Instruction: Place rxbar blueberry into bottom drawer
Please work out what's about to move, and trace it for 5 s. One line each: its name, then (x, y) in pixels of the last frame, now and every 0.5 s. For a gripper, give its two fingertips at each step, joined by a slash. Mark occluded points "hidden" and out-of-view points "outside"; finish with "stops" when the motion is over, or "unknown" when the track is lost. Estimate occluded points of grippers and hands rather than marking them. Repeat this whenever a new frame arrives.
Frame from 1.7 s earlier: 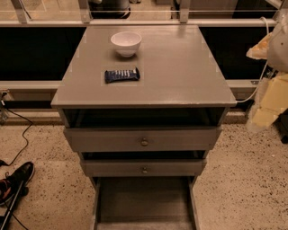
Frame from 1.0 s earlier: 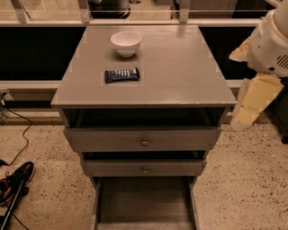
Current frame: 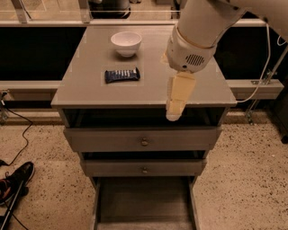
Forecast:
robot gripper with yellow fingers: (172, 119)/(162, 60) (153, 104)/(142, 56) (138, 94)/(130, 53) (129, 90)/(125, 52) (129, 89)/(125, 51) (130, 87)/(127, 50) (132, 86)/(130, 49) (132, 87)/(130, 53) (130, 88)/(130, 59) (128, 84)/(127, 67) (127, 82)/(125, 70)

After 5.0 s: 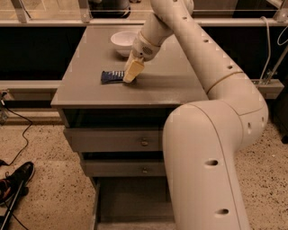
blue rxbar snack bar: (118, 77) (116, 76) (119, 77) (127, 80) (135, 86) (143, 92) (155, 94) (165, 101) (184, 121) (192, 142) (181, 159)
robot gripper with yellow fingers: (127, 82)/(125, 70) (124, 77)/(121, 71) (127, 75)/(124, 71) (135, 75)/(131, 71) (144, 81)/(141, 77) (153, 86)/(151, 83) (165, 88)/(163, 84) (176, 95)/(175, 91) (196, 116)/(195, 112) (205, 138)/(204, 135) (193, 156)/(192, 153)

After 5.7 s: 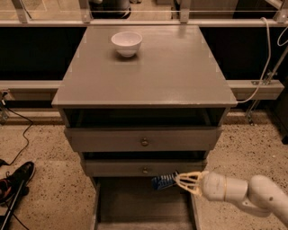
blue rxbar snack bar: (166, 181) (161, 189) (157, 198) (158, 198) (162, 197) (162, 202) (161, 206) (159, 208) (158, 208) stops
robot gripper with yellow fingers: (176, 180)/(176, 177) (171, 188)/(171, 185) (166, 195)/(166, 193) (166, 195)/(166, 193) (167, 195)/(167, 193) (166, 200)/(166, 198) (164, 204)/(164, 202) (161, 207)/(161, 205) (160, 207)/(160, 205) (160, 214)/(162, 201) (162, 228)/(166, 189)

